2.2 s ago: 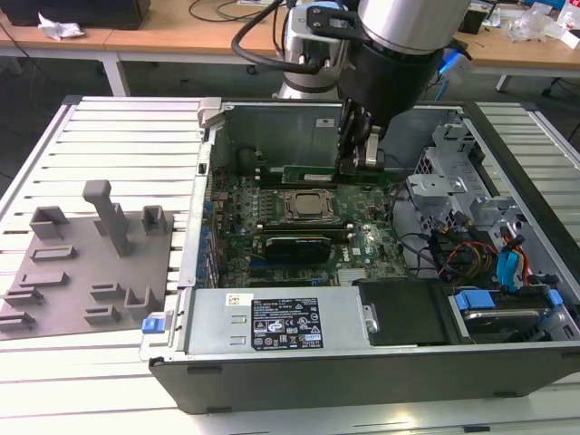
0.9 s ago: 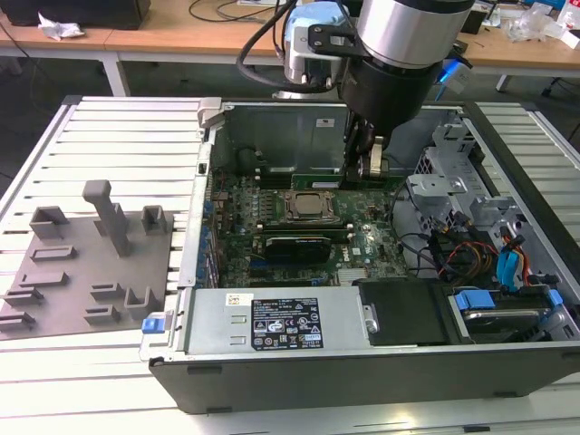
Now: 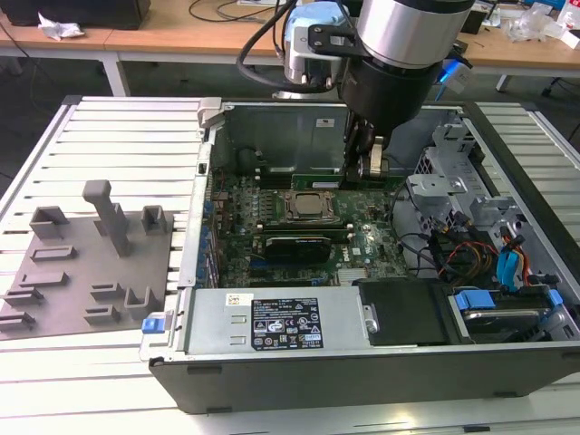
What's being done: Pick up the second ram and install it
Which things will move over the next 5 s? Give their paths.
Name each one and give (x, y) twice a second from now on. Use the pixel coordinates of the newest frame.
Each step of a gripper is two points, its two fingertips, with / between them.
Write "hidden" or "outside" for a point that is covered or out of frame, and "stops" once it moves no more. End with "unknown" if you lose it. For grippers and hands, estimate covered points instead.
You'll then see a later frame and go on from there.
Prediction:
green RAM stick with white label: (343, 183) (342, 183) (341, 183) (339, 182) (338, 182) (336, 182) (333, 184) (327, 191) (321, 198) (317, 205) (314, 212)
gripper: (337, 188)/(338, 191) (337, 189)/(337, 191) (336, 186)/(336, 188) (334, 188)/(334, 190) (333, 188)/(334, 190) (331, 187)/(331, 189) (327, 188)/(327, 190) (319, 194)/(319, 196) (314, 202)/(314, 204) (310, 210)/(310, 212) (307, 217)/(307, 219)

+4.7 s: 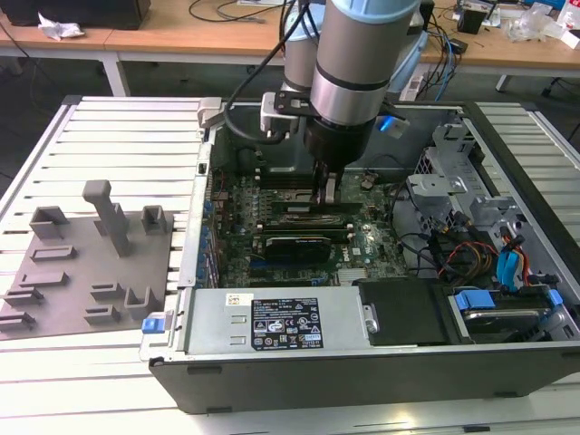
green RAM stick with white label: (315, 208) (313, 214) (310, 218) (308, 219) stops
gripper: (308, 213)/(308, 215) (306, 219)/(306, 221) (303, 222)/(303, 224) (302, 223)/(302, 225) stops

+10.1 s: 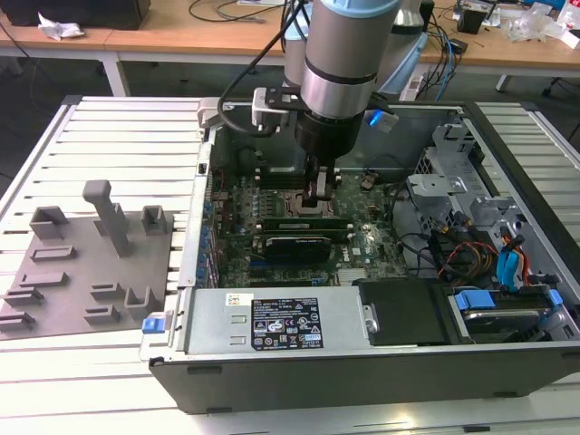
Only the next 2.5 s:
gripper: (301, 208)/(301, 208) (301, 208)/(301, 208) (310, 209)/(310, 209) (337, 218)/(337, 218) stops

